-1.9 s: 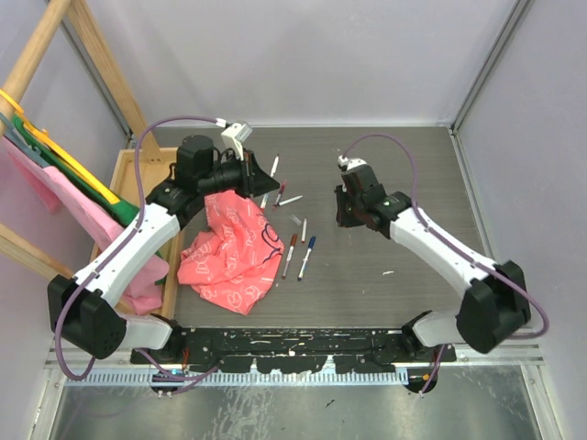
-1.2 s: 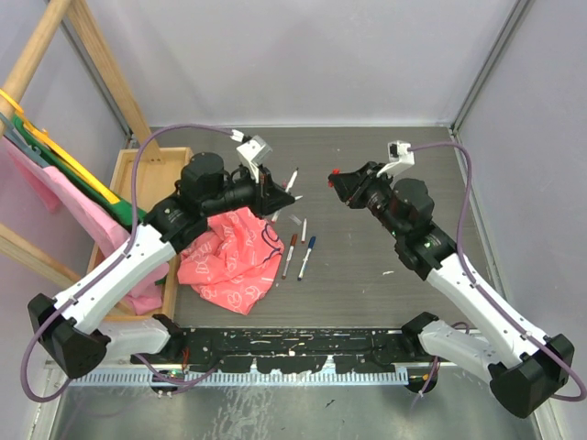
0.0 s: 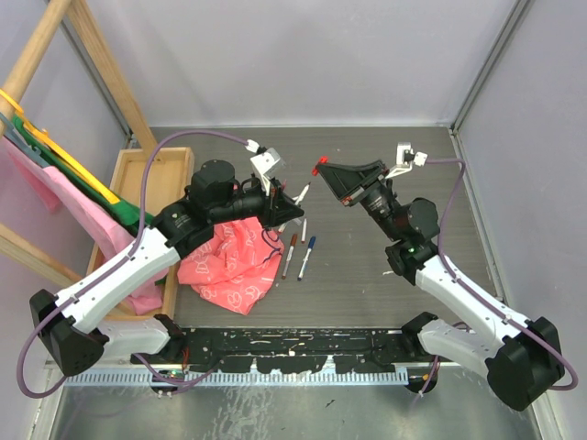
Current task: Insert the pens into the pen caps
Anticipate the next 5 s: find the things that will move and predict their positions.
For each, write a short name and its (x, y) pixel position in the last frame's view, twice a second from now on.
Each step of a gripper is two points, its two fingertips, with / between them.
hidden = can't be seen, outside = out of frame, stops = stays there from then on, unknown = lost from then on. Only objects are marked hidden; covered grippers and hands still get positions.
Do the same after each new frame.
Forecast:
red pen cap: (319, 166) (318, 167) (316, 171) (314, 173) (312, 176) (310, 181) (308, 186) (306, 189) stops
robot's right gripper: (319, 164)/(320, 163) (318, 165)/(319, 164) (316, 169)/(318, 168) (315, 171)/(316, 170) (312, 174)/(314, 173) (311, 177)/(312, 176) (308, 181)/(310, 180) (304, 191)/(306, 190) (304, 204)/(308, 201) (310, 178)/(321, 176) (301, 179)/(310, 177)

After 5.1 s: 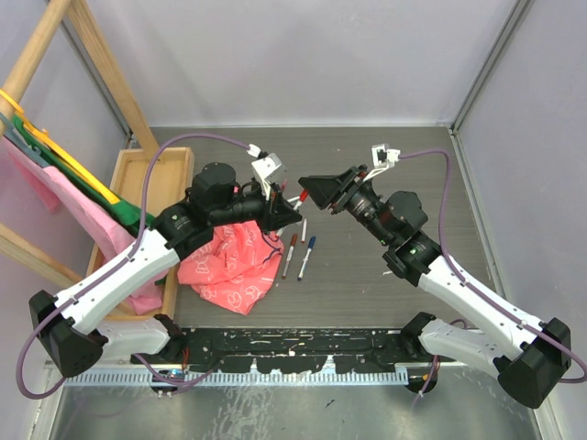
white marker pen with red end: (290, 214) (289, 217) (288, 220) (286, 228) (279, 240) (277, 244) (279, 239) (278, 226) (276, 220) (277, 229) (281, 238)
red pen cap: (305, 193) (303, 196) (301, 198) (300, 206) (294, 219) (292, 224) (294, 218) (291, 204) (287, 197) (289, 206) (293, 215)
robot's left gripper: (299, 213)/(301, 216) (298, 214)/(300, 217) (294, 218)/(296, 220) (297, 220)/(298, 222) (289, 233)/(290, 236) (284, 239)/(286, 241) (290, 226)/(292, 229) (293, 224)/(294, 226) (284, 219)/(285, 221) (286, 226)/(288, 229) (286, 233)/(288, 234)
robot's right gripper: (301, 178)/(309, 177) (302, 181)/(305, 180) (296, 186)/(298, 185) (295, 191)/(298, 190) (288, 210)/(291, 209) (285, 219)/(288, 219) (287, 205)/(291, 204) (295, 211)/(301, 208) (312, 235)/(323, 229) (313, 245)/(330, 239) (334, 230)/(354, 231)

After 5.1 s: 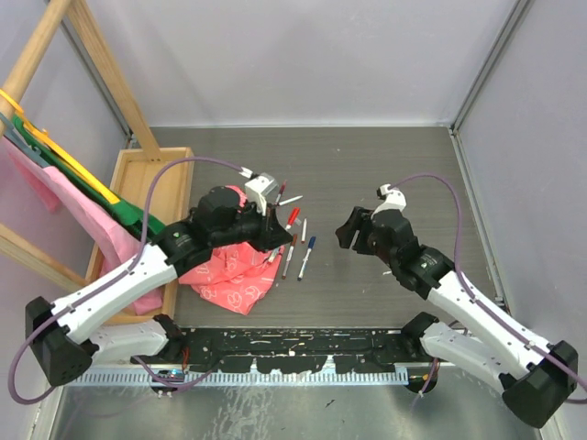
white marker pen with red end: (282, 239) (302, 261) (320, 261) (321, 263) stops
red pen cap: (293, 216) (312, 241) hidden hidden hidden hidden (329, 246) stops
robot's left gripper: (289, 236)/(291, 237) (305, 258)/(308, 259) (321, 257)/(324, 258) (322, 259)/(325, 260) (321, 259)/(328, 260) (325, 239)/(334, 241) (286, 220)/(296, 223) (262, 214)/(272, 216) (278, 189)/(285, 190) (273, 187)/(280, 188) (275, 192)/(282, 193)
robot's right gripper: (338, 232)/(359, 235) (352, 237)/(376, 246) (362, 238)/(387, 244) (364, 243)/(390, 247) (364, 244)/(390, 248) (365, 244)/(392, 248) (362, 243)/(390, 248) (360, 241)/(388, 246) (358, 244)/(386, 246) (354, 246)/(382, 247) (352, 247)/(380, 247)

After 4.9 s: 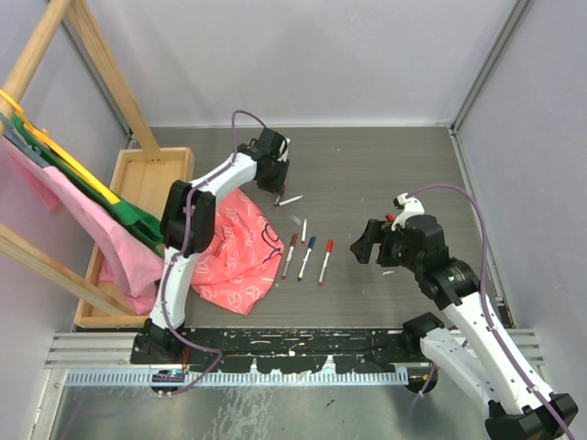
slim dark pink pen: (280, 193) (278, 193) (277, 188) (292, 200) (309, 215) (321, 226) (333, 234) (335, 240) (336, 246) hidden hidden
robot's left gripper: (274, 192)/(282, 193) (278, 193)/(281, 194) (276, 189)/(279, 190) (271, 145)/(273, 146) (309, 212)/(311, 213) (327, 235)/(329, 237) (332, 236)/(335, 237) (339, 238)/(342, 240) (340, 238)/(346, 242) (342, 243)/(348, 247) (343, 245)/(346, 246)
robot's right gripper: (352, 247)/(380, 247) (352, 247)/(379, 247) (352, 247)/(379, 247) (350, 238)/(374, 240) (347, 212)/(366, 215) (350, 213)/(362, 216) (342, 222)/(350, 226) (339, 226)/(343, 229) stops

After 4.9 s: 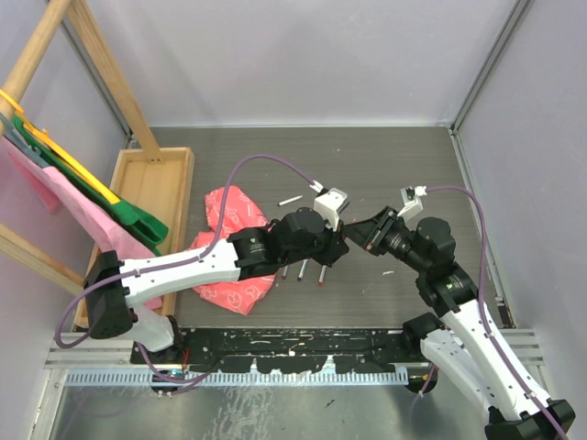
slim dark pink pen: hidden (315, 222) (270, 216) (237, 233) (229, 236) (232, 237) (232, 237) (232, 237) (227, 234) (228, 232) (244, 235)
clear pen cap: hidden hidden (295, 219) (295, 219) (295, 219) (295, 219) hidden hidden hidden (312, 207) (325, 221)
robot's left gripper: (343, 245)/(346, 247) (318, 232)/(321, 233) (264, 220)/(267, 221) (241, 241)/(244, 242) (234, 244)/(237, 245) (236, 246)/(239, 247) (236, 246)/(239, 247) (236, 246)/(239, 247) (235, 242)/(237, 243) (238, 237)/(240, 238) (254, 242)/(256, 244)
robot's right gripper: (342, 227)/(344, 228) (344, 221)/(353, 224) (336, 225)/(351, 226) (306, 221)/(320, 218) (291, 219)/(301, 211) (293, 221)/(303, 213) (290, 225)/(296, 219) (290, 220)/(293, 217) (298, 193)/(302, 190) (315, 208)/(319, 204) (324, 224)/(327, 218)

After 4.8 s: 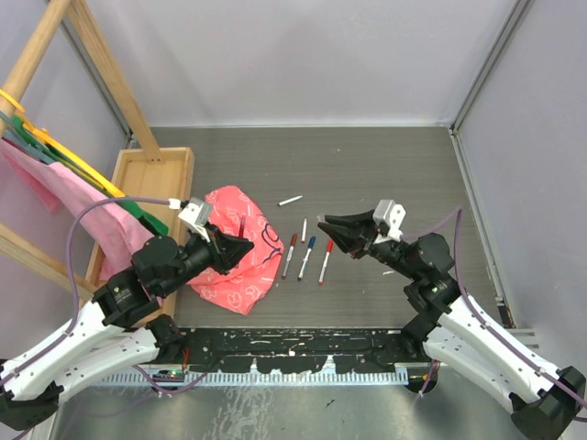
slim dark pink pen: (240, 235) (252, 236) stops
clear pen cap: (321, 219) (334, 225) (331, 207) hidden (350, 257) (348, 261) (345, 263) (343, 262) (342, 262) hidden hidden
robot's left gripper: (250, 241)/(253, 242) (260, 244)/(263, 245) stops
robot's right gripper: (320, 221)/(323, 216) (331, 225)/(335, 218) (331, 207)/(335, 201) (343, 216)/(348, 214) (350, 249)/(355, 248) (346, 262)/(351, 261) (338, 261)/(345, 257) (334, 253)/(348, 247) (342, 265)/(359, 263) (341, 268)/(357, 266) (346, 265)/(362, 263)

